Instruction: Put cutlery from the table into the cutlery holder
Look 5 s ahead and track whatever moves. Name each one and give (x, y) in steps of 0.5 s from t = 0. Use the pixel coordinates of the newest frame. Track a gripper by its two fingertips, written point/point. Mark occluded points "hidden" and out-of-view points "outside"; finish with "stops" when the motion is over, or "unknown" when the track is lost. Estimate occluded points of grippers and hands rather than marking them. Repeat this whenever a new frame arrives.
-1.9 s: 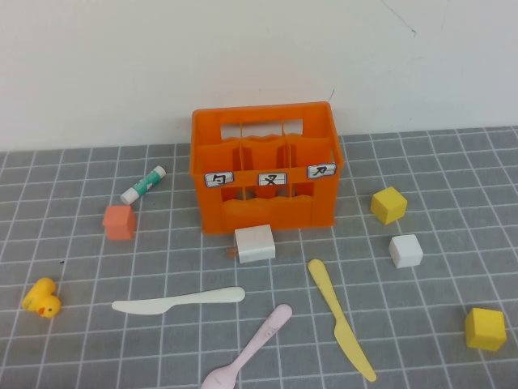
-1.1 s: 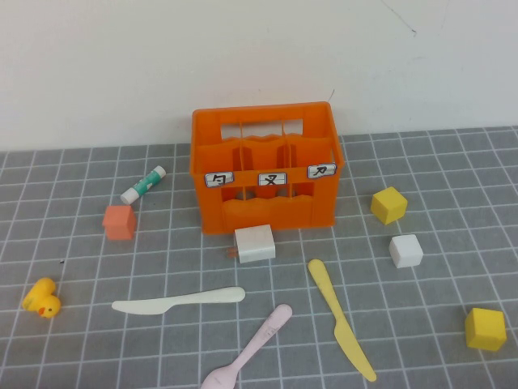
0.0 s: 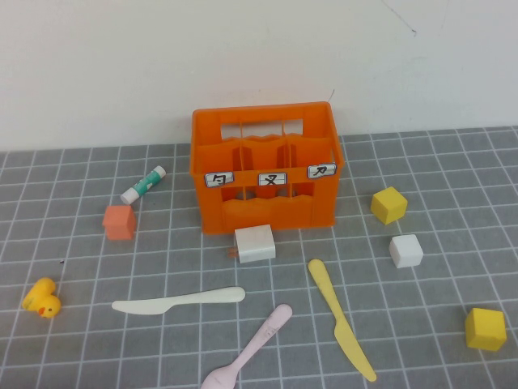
robot's left gripper: outside outside outside outside outside outside outside outside outside outside (92, 257)/(92, 257)

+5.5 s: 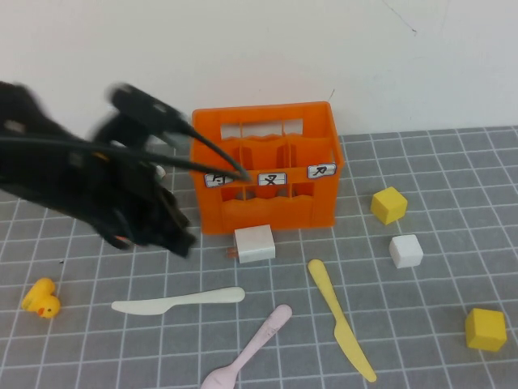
white plastic knife: (178, 301) (178, 301) (178, 305) (179, 314) (179, 317) (179, 318) (179, 318) (179, 316) (182, 306) (208, 298) (324, 298)
robot's left gripper: (189, 231)/(189, 231) (205, 263)/(220, 288) (212, 289)/(224, 314) (225, 314)/(230, 324) (225, 315)/(230, 325) (226, 315)/(231, 324) (231, 301)/(246, 318) (229, 302)/(241, 318) (231, 305)/(239, 315) (236, 266)/(244, 277) (293, 147)/(294, 147)

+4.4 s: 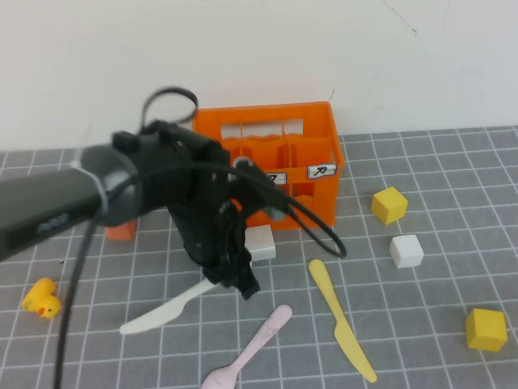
white plastic knife: (185, 298) (301, 298) (317, 296) (316, 296) (316, 296) (316, 296) (309, 294) (301, 293) (304, 282) (341, 212) (343, 61)
pink plastic spoon: (244, 356) (246, 356) (246, 356) (246, 356) (246, 356) (246, 356) (240, 348) (233, 340) (228, 333) stops
yellow plastic knife: (342, 322) (347, 323) (351, 322) (352, 322) (352, 322) (352, 322) (352, 324) stops
robot's left gripper: (233, 276)/(242, 287) (280, 177)/(282, 178) (300, 130)/(300, 130) (294, 169)/(295, 169) (293, 203)/(293, 203) (342, 283)/(343, 283) (345, 261)/(370, 278) (346, 263)/(368, 283) (345, 274)/(355, 284) (418, 200)/(430, 211) outside

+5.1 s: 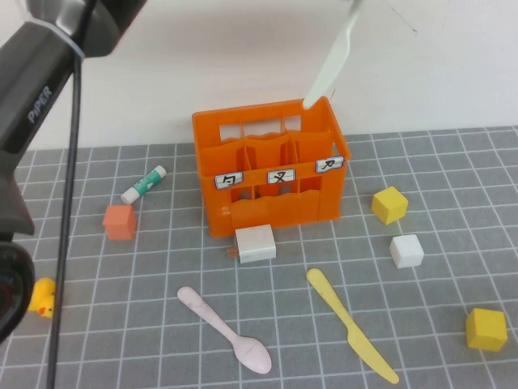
white plastic knife: (340, 47) (344, 46) (345, 73) (341, 95) (322, 152) stops
robot's left gripper: outside outside (393, 22)/(399, 29) (388, 54)/(394, 61) (379, 61)/(388, 72) outside outside (74, 309)/(74, 309) (187, 307)/(213, 300) (188, 314)/(216, 308) (215, 297)/(241, 292)
robot's right gripper: outside outside outside outside outside outside outside (503, 342)/(503, 342) (503, 328)/(503, 328) (502, 331)/(502, 331) (496, 334)/(496, 334)

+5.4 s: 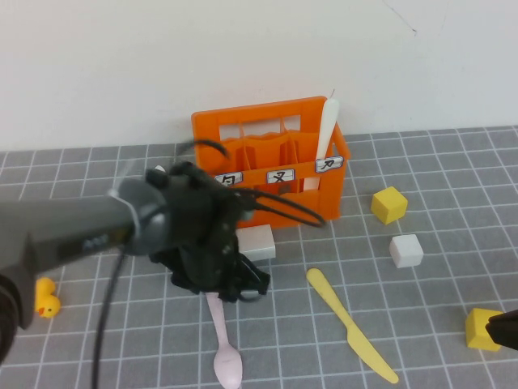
pink plastic spoon: (222, 336) (223, 336) (222, 336) (213, 334) (215, 327) (212, 327) (209, 332) (180, 292) (217, 104) (223, 96) (232, 96)
robot's left gripper: (213, 293)/(238, 300) (218, 306)/(244, 309) (217, 302)/(243, 302) (223, 298)/(236, 298) (224, 292)/(240, 292) (223, 292)/(236, 293) (222, 291)/(235, 292) (193, 236)/(209, 237) (229, 52)/(246, 57) (278, 59)/(293, 68) (245, 51)/(258, 54)
robot's right gripper: (494, 333)/(494, 333) (494, 332)/(494, 332) (492, 332)/(492, 332) (490, 330)/(490, 330) (489, 329)/(489, 329) (487, 327)/(487, 327) stops

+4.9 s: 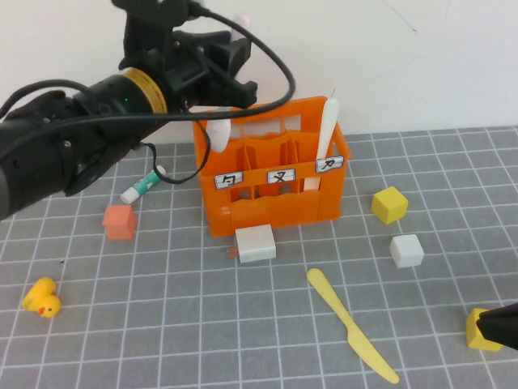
pink plastic spoon: (227, 89) (241, 129) (232, 162) (219, 171) stops
yellow plastic knife: (352, 327) (352, 327) (352, 327) (352, 327) (352, 327) (352, 327) (352, 327) (352, 327) (352, 327) (356, 322) (367, 309)
robot's left gripper: (244, 46)/(257, 50) (261, 88)/(272, 93) (249, 74)/(269, 82) outside (36, 16)/(36, 16) outside (17, 256)/(17, 256) (6, 278)/(6, 278) outside stops
robot's right gripper: (484, 327)/(484, 327) (483, 330)/(483, 330) (483, 331)/(483, 331) (476, 338)/(476, 338) (485, 317)/(485, 317) (486, 324)/(486, 324) (366, 283)/(366, 283) (307, 292)/(325, 265) (315, 300)/(333, 273) (319, 293)/(326, 283) (319, 291)/(326, 280)

